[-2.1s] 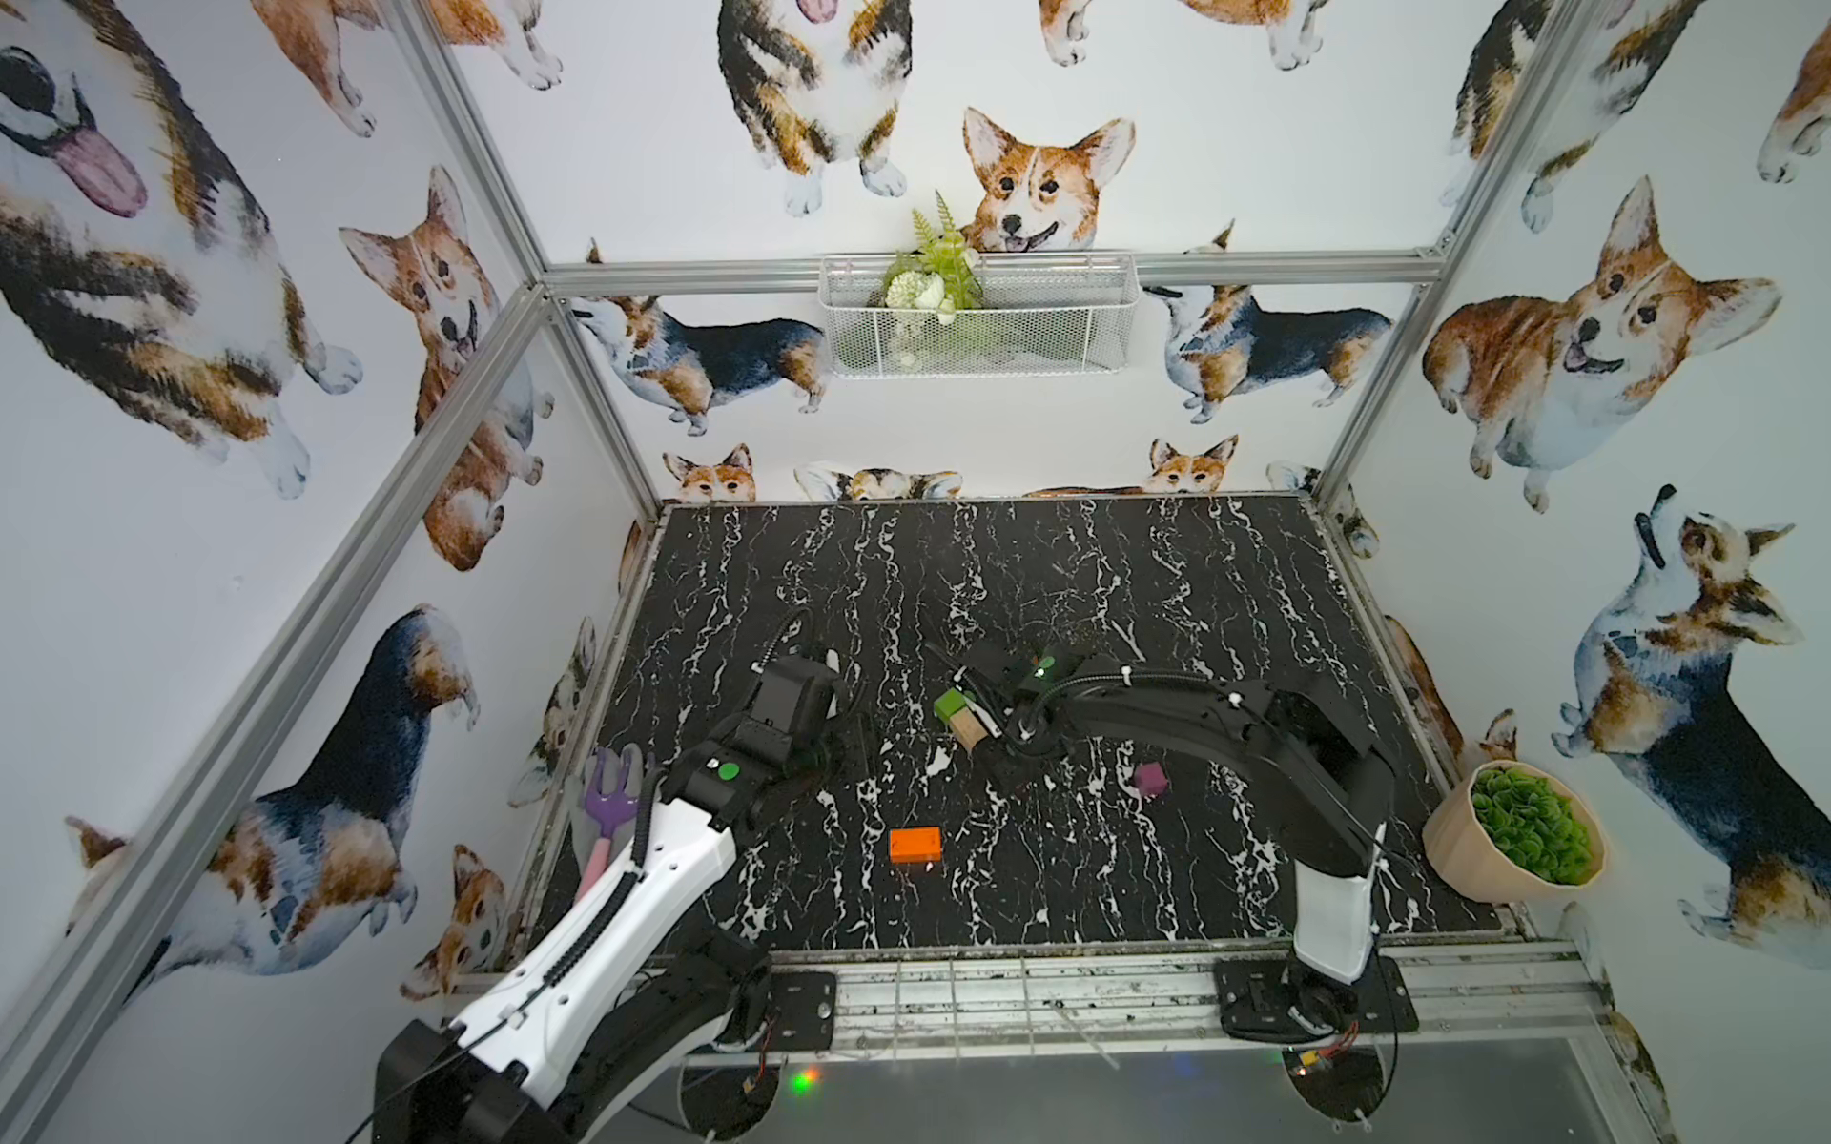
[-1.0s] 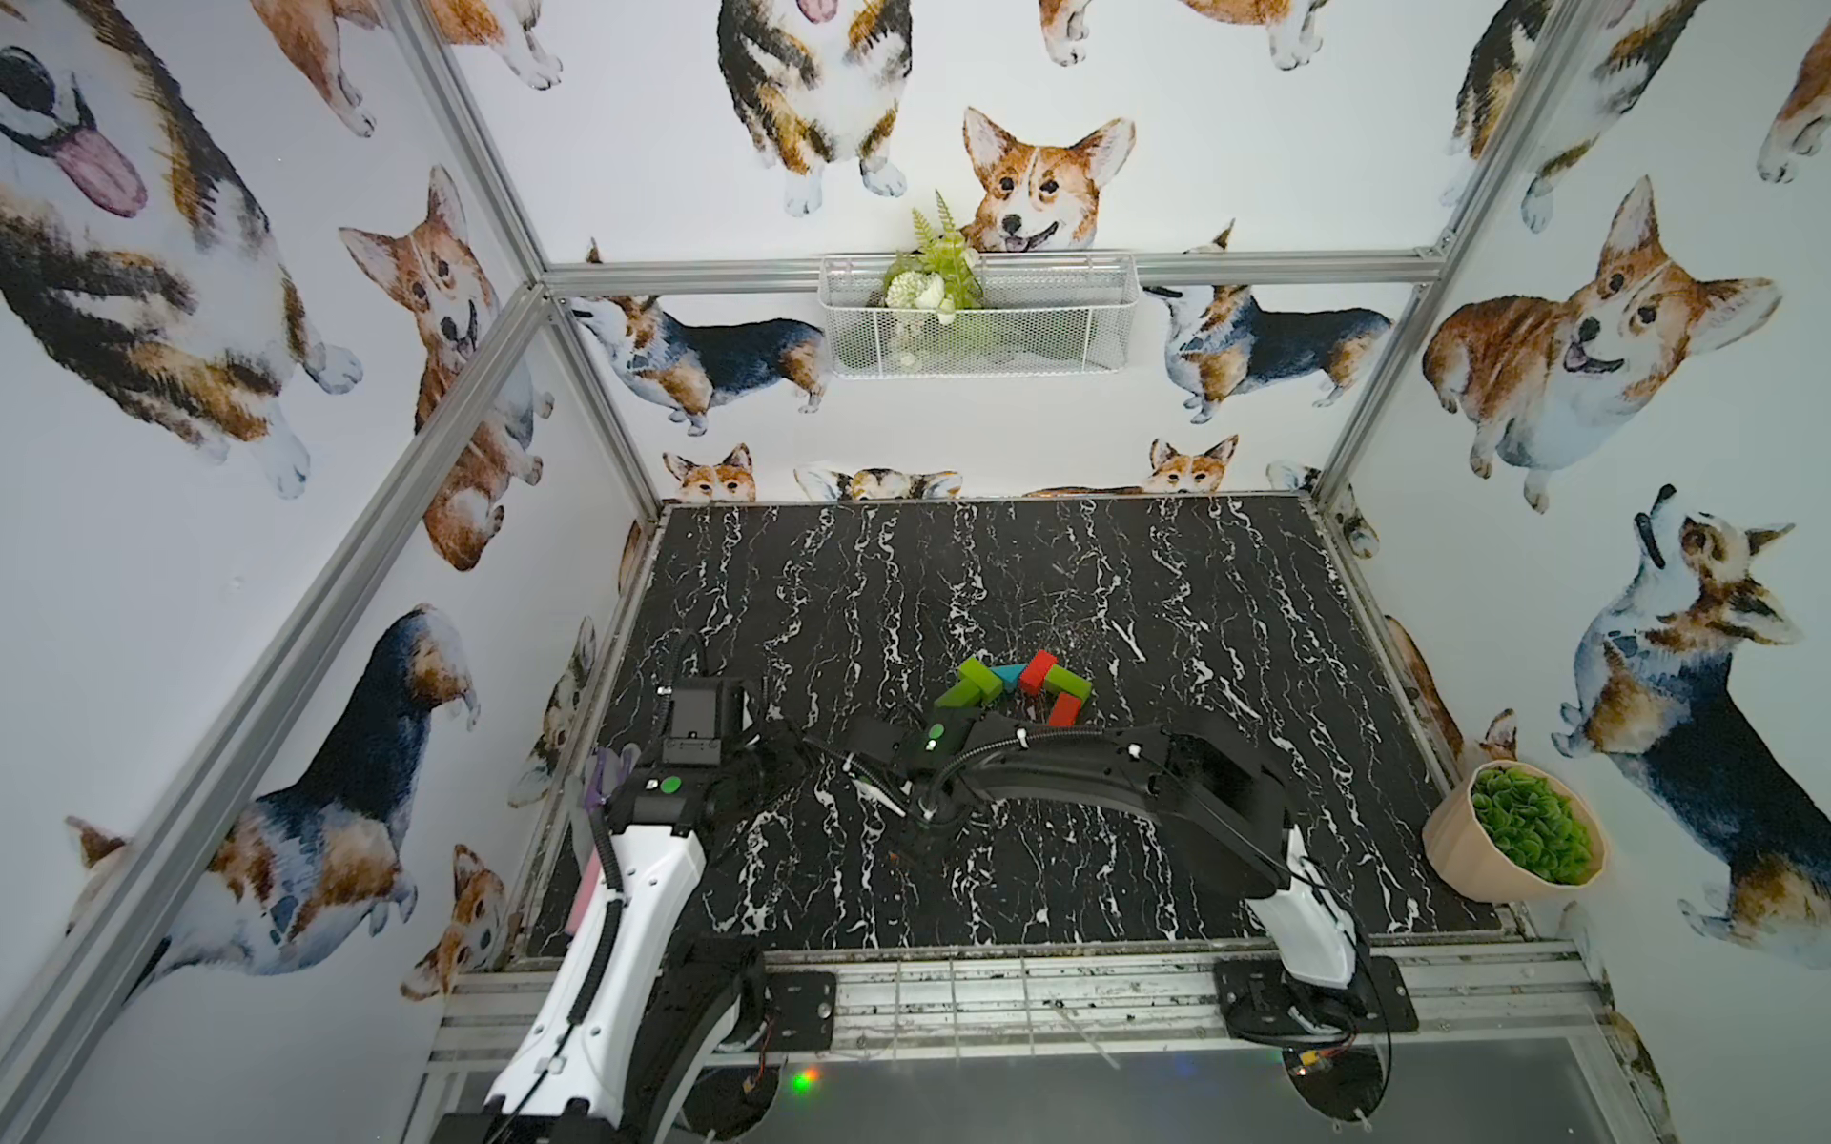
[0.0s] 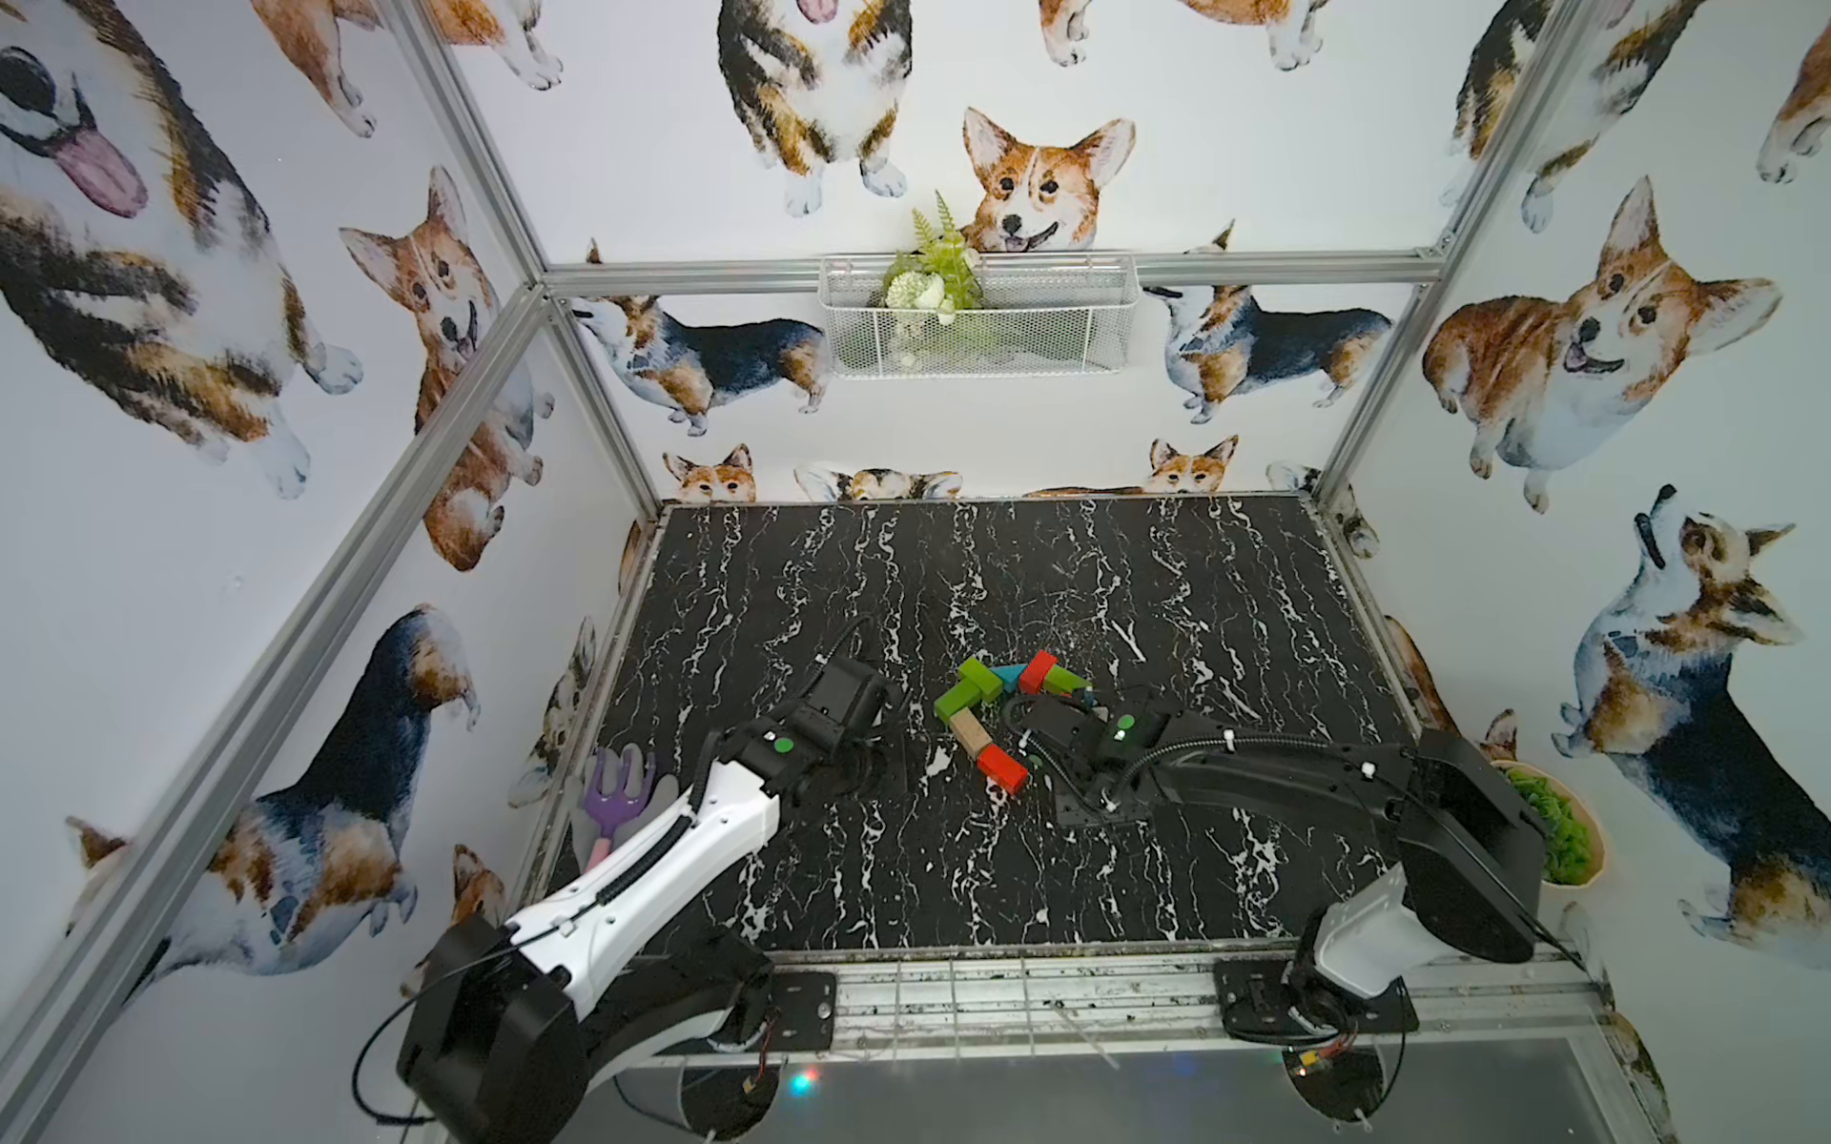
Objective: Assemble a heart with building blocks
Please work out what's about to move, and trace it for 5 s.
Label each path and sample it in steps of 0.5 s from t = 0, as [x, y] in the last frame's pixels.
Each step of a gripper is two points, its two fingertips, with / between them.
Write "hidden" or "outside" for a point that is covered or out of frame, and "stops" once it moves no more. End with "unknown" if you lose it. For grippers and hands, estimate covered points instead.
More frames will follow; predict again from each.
orange rectangular block: hidden [1067, 798] [1067, 793] [1065, 781] [1062, 775] [1064, 772] [1054, 775] [1050, 773] hidden hidden [1050, 761]
left gripper: [864, 664]/[878, 672] [922, 686]/[934, 695] [947, 697]/[956, 708] [954, 705]/[962, 716] [963, 717]/[971, 729] [970, 715]/[978, 726] [965, 715]/[973, 726] [964, 713]/[973, 724] [952, 697]/[960, 709] stops
right gripper: [1024, 749]/[1041, 721] [1012, 727]/[1034, 703] [1010, 719]/[1033, 696] [1006, 705]/[1029, 682] [1015, 700]/[1037, 674] [1063, 709]/[1079, 681] [1036, 699]/[1048, 683] [1035, 693]/[1047, 679] [1008, 712]/[1020, 698] [1005, 704]/[1017, 690] [1007, 691]/[1018, 677]

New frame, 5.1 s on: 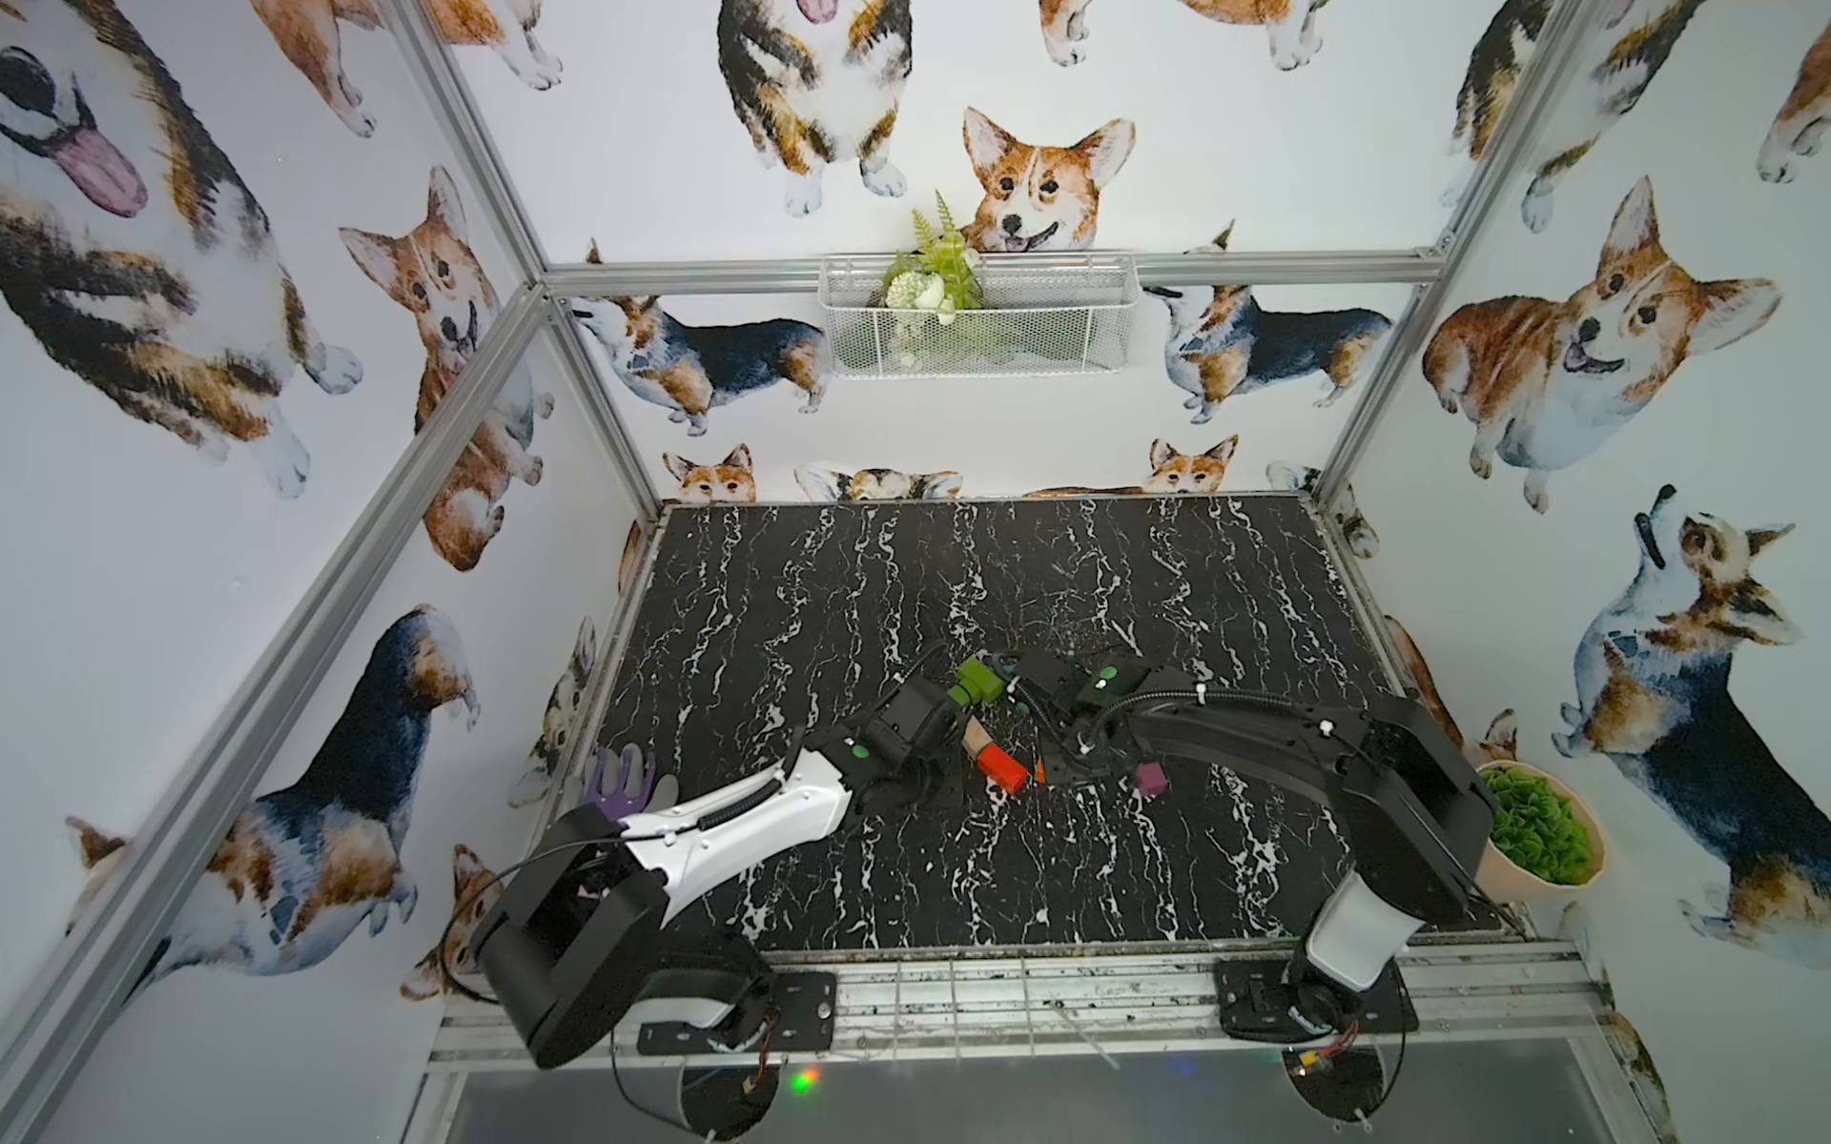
right gripper: [1007, 689]/[1019, 675] [1043, 690]/[1059, 671] [1079, 691]/[1100, 667] [1105, 692]/[1130, 664] [1079, 697]/[1099, 674] [995, 730]/[1015, 707] [981, 735]/[1001, 712] [979, 749]/[999, 726] [972, 747]/[992, 724] [964, 740]/[984, 717] [958, 735]/[978, 712]

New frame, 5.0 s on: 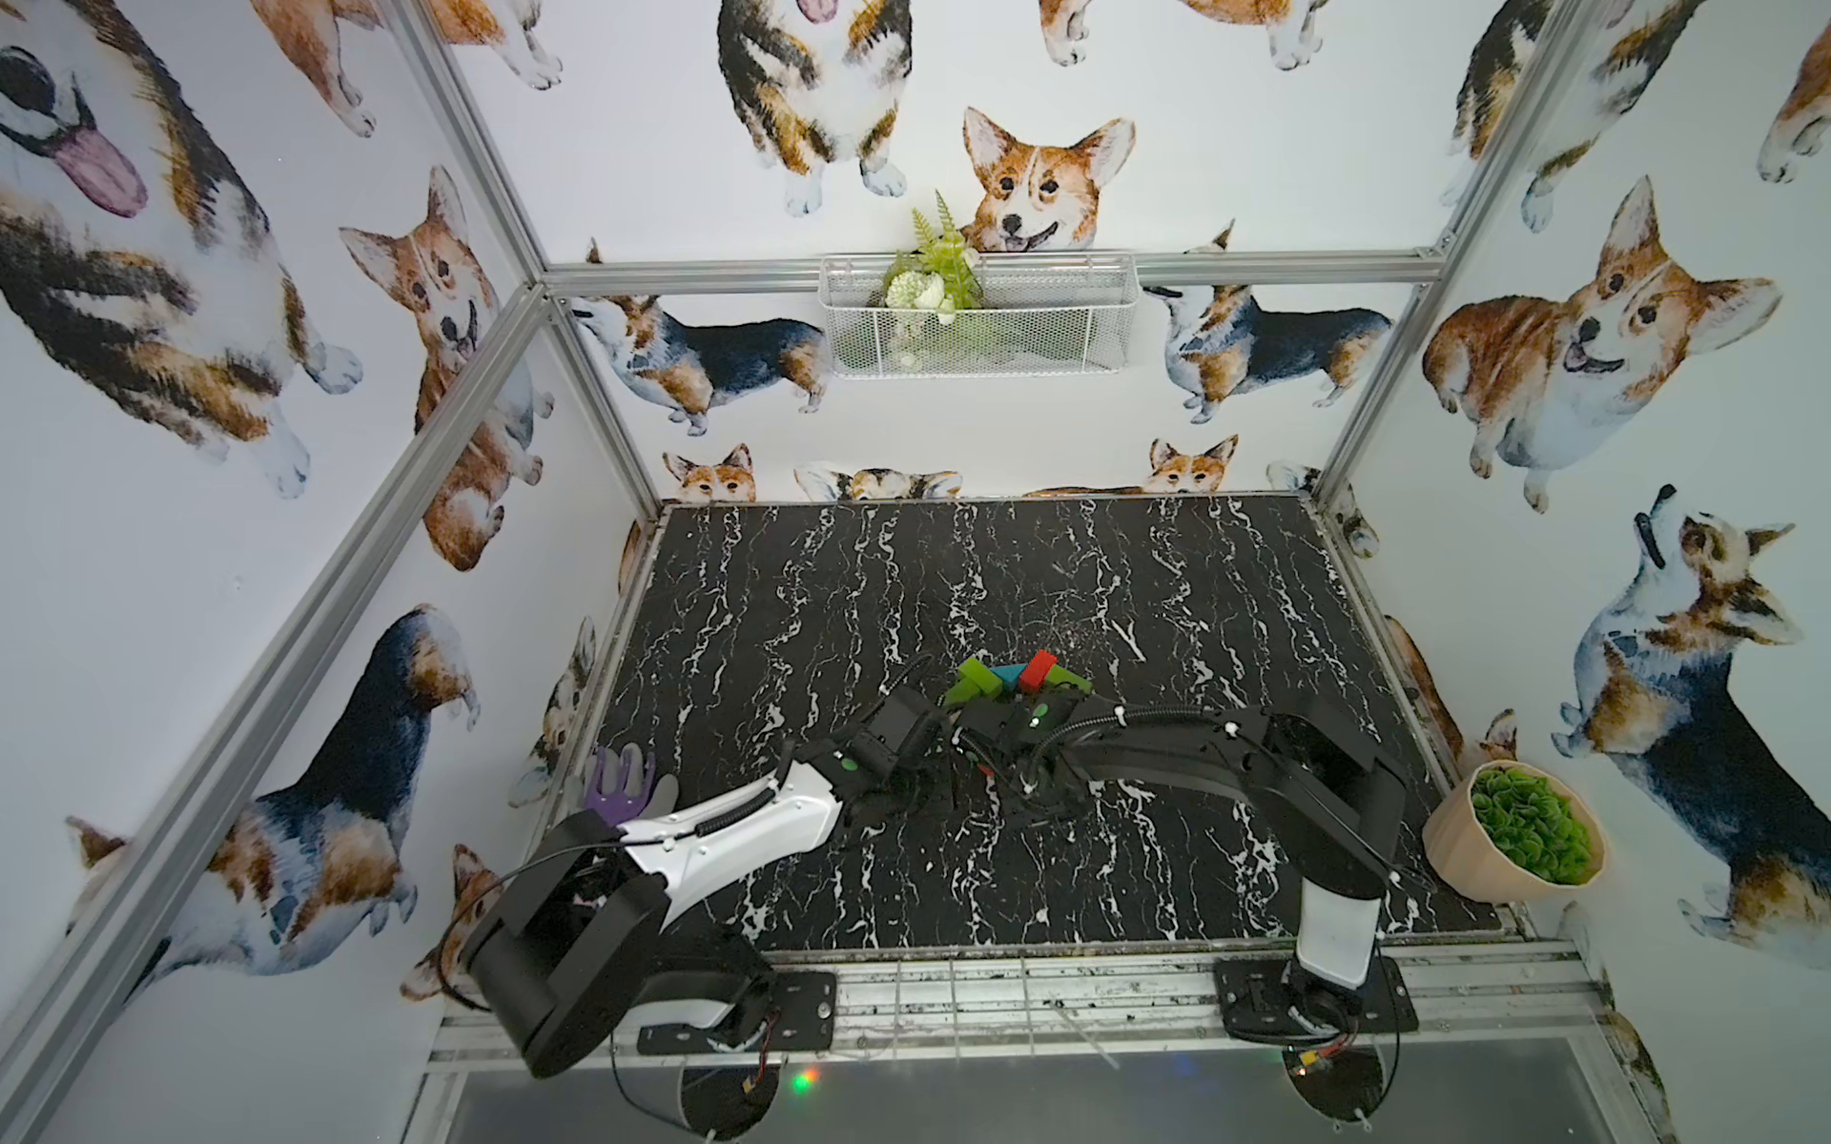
right gripper: [958, 735]/[978, 712] [956, 732]/[976, 709] [953, 726]/[976, 698] [989, 696]/[1006, 674] [1025, 666]/[1037, 651] [1021, 664]/[1033, 649] [1027, 664]/[1038, 649] [1033, 669]/[1044, 655] [1036, 678]/[1047, 664] [1013, 704]/[1024, 689] [999, 704]/[1010, 689]

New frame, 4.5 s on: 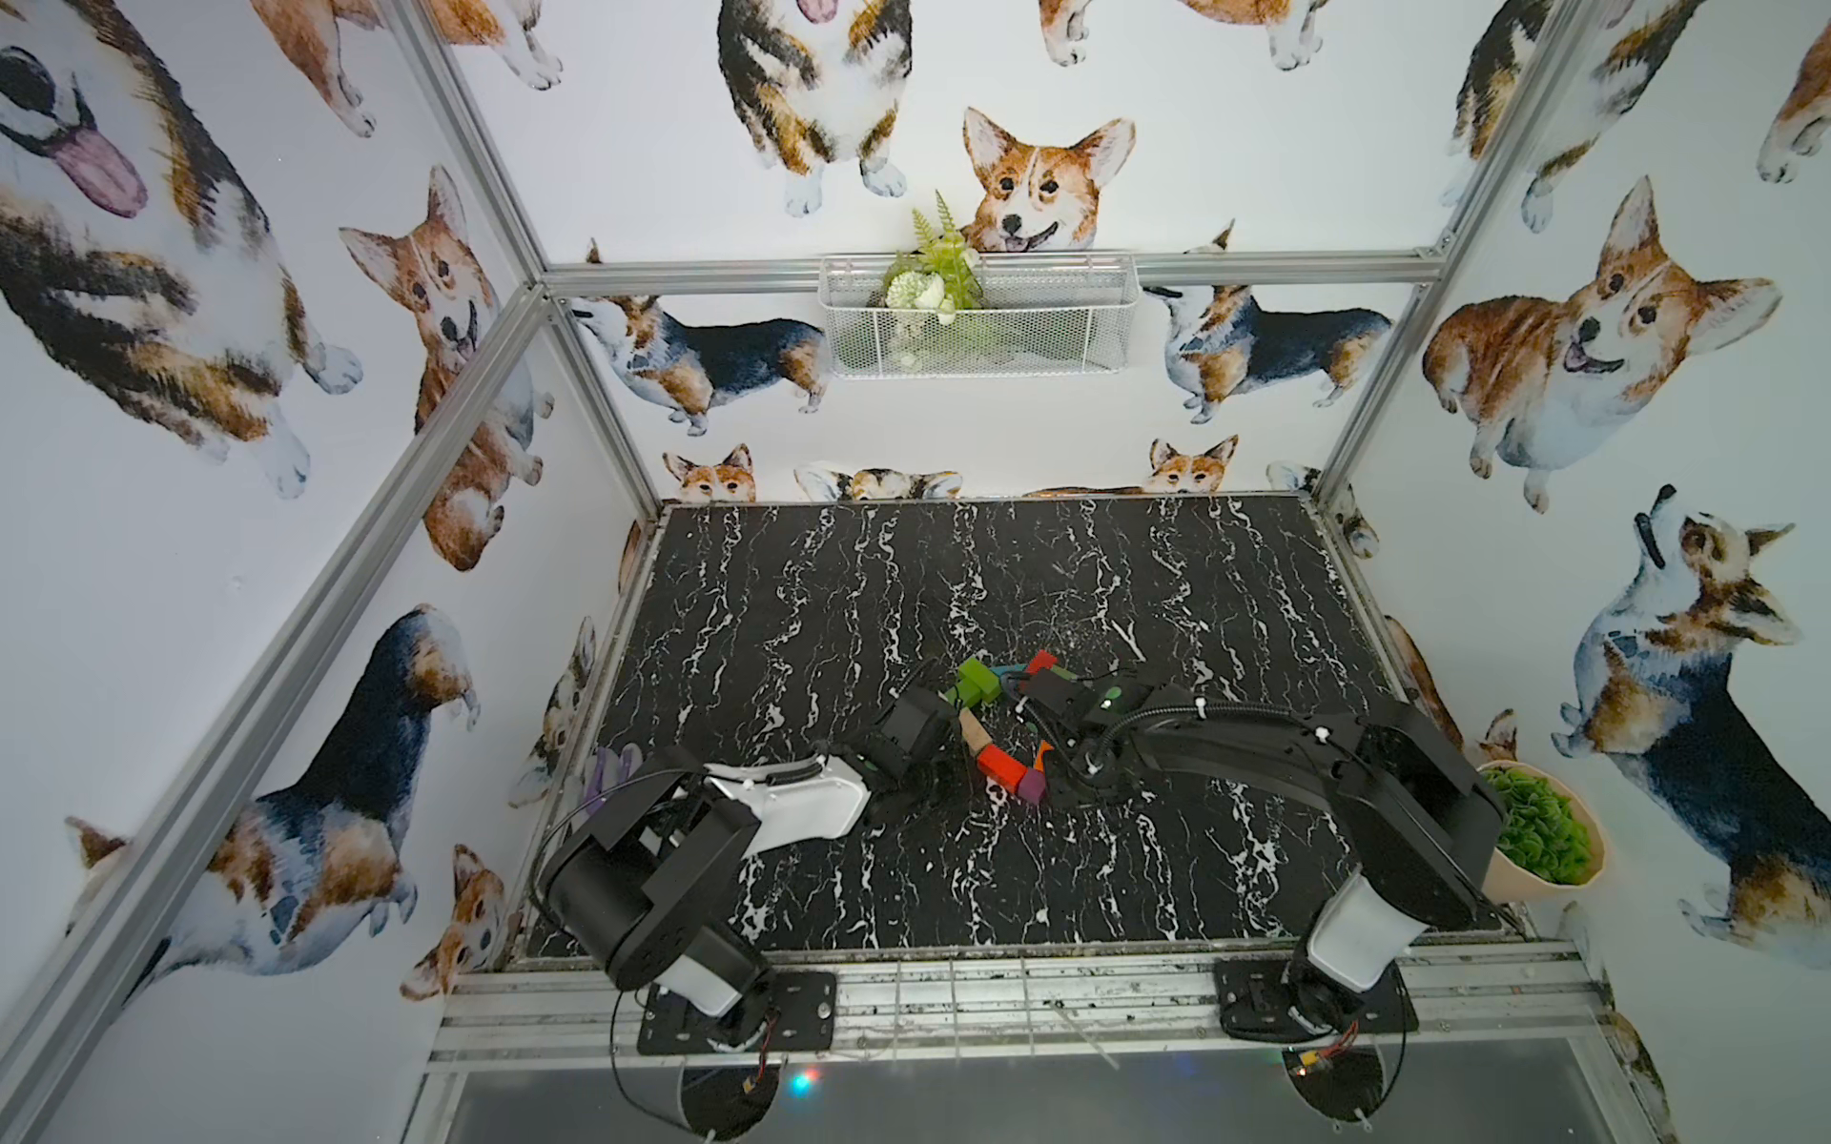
left gripper: [950, 712]/[958, 724] [947, 712]/[955, 724] [944, 712]/[953, 723] [944, 709]/[953, 721] [935, 707]/[943, 718] [900, 684]/[911, 695] [863, 672]/[877, 681] [834, 661]/[849, 668] [806, 650]/[822, 656] [791, 643]/[808, 649] [790, 630]/[807, 635]
right gripper: [1013, 704]/[1024, 689] [999, 704]/[1010, 689] [987, 704]/[998, 689] [987, 704]/[998, 689] [987, 704]/[998, 689] [1008, 690]/[1019, 676] [1110, 623]/[1124, 611] [1090, 606]/[1103, 594] [1040, 603]/[1052, 589] [1011, 601]/[1022, 586] [1064, 594]/[1077, 581]

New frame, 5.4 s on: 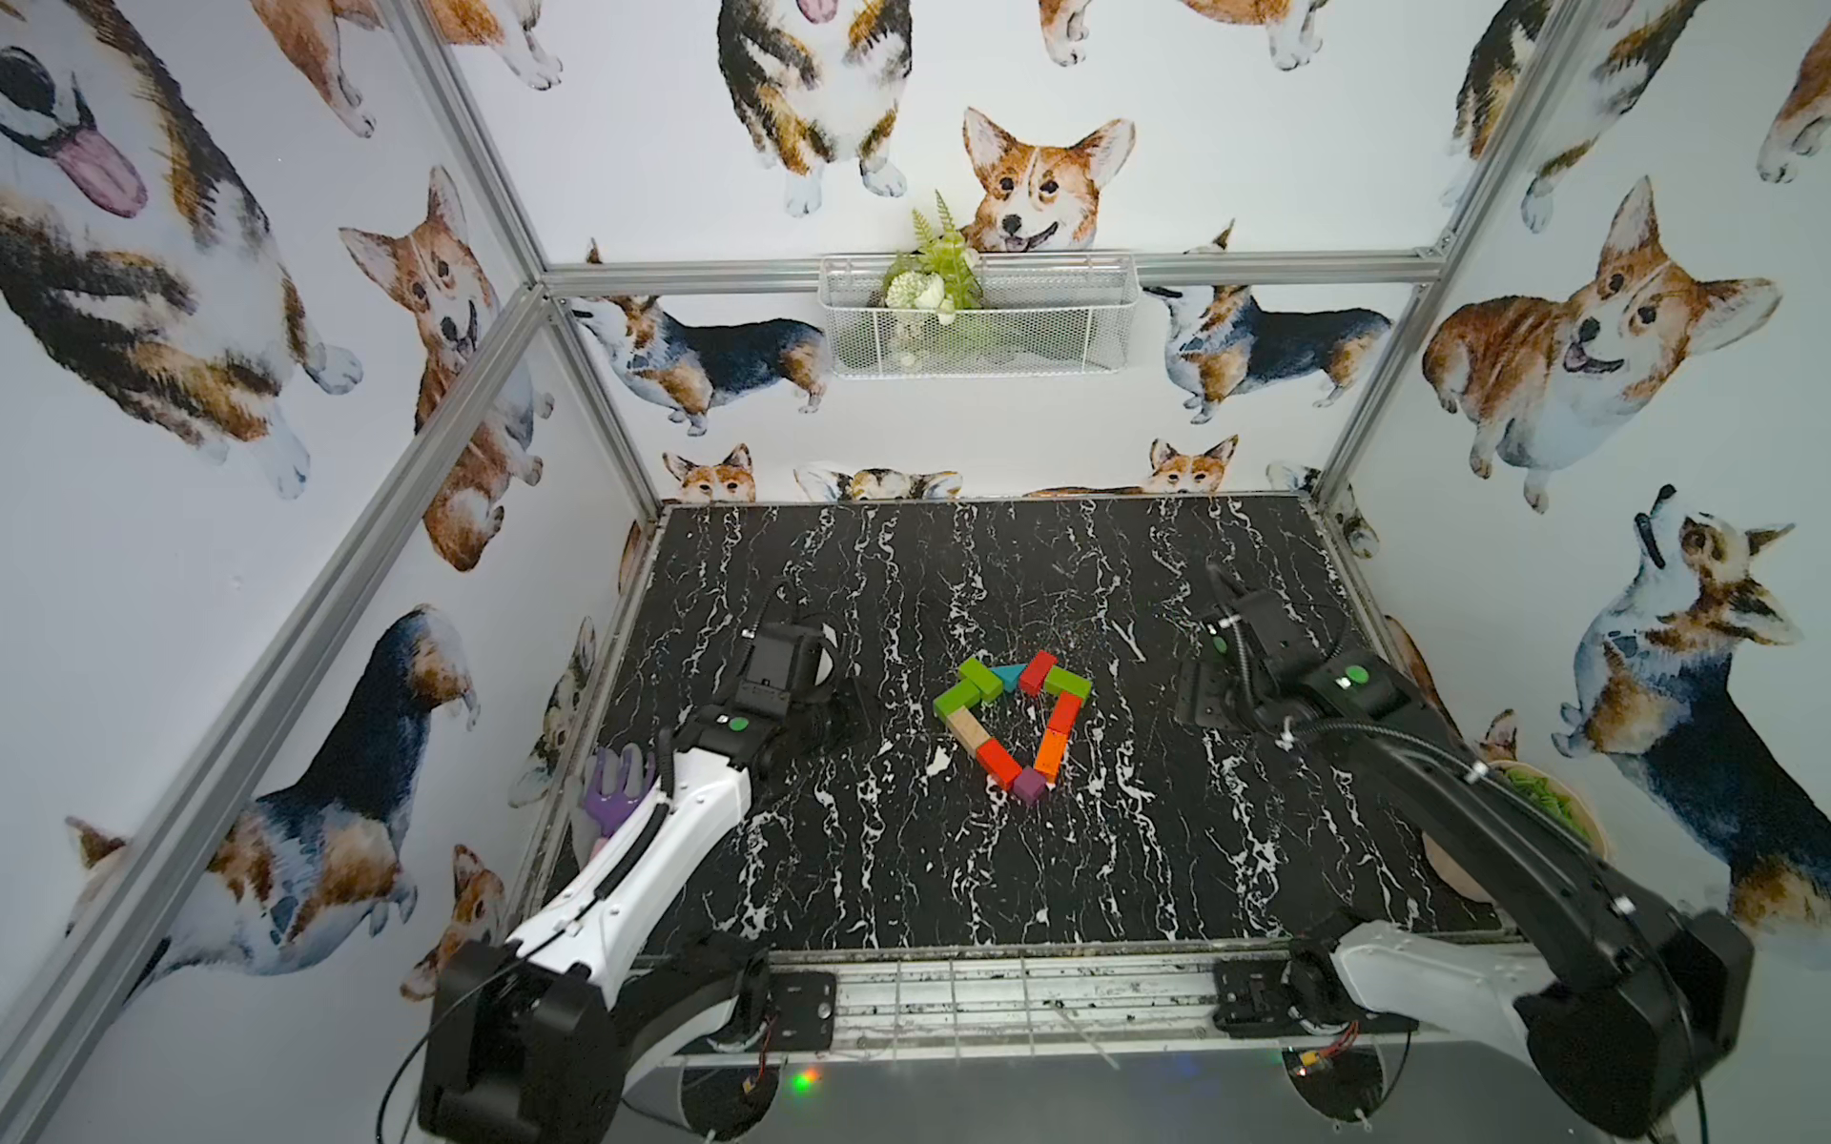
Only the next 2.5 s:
left gripper: [784, 592]/[801, 598] [710, 632]/[735, 621] [707, 649]/[724, 649] [719, 616]/[739, 616] [733, 618]/[753, 618] [746, 620]/[766, 620]
right gripper: [1204, 575]/[1222, 566] [1290, 643]/[1313, 638] [1319, 666]/[1345, 661] [1312, 649]/[1333, 647] [1304, 638]/[1326, 637] [1296, 627]/[1319, 627]

